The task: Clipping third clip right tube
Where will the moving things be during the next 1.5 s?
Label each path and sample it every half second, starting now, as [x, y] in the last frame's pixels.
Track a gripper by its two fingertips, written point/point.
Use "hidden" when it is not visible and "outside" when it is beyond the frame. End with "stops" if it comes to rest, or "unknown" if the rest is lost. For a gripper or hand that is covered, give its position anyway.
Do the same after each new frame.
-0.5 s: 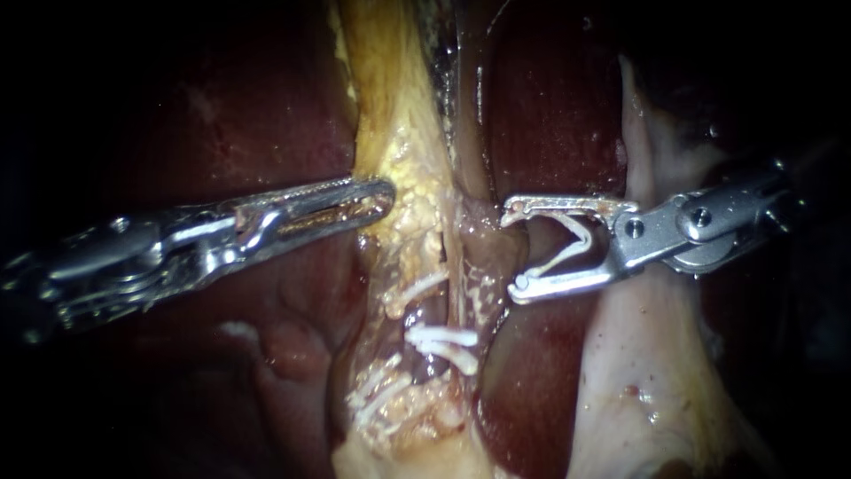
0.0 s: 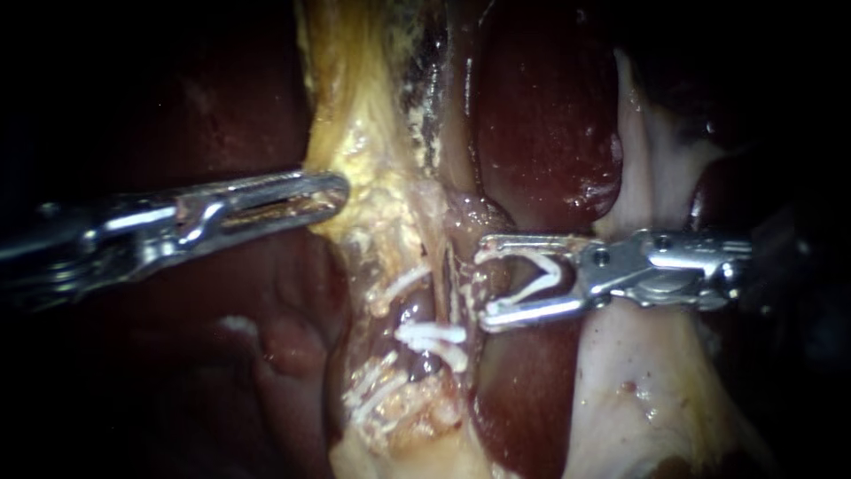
white surgical clip: [523, 277] [460, 285] [441, 291] [425, 297]
yellow gallbladder: [362, 117] [338, 120] [333, 119] [330, 118]
left gripper: [347, 186]/[343, 202] [318, 193]/[314, 212] [312, 186]/[307, 206] [307, 181]/[302, 201]
right gripper: [480, 245]/[484, 323] [427, 259]/[423, 317] [400, 268]/[402, 319] [379, 275]/[386, 321]

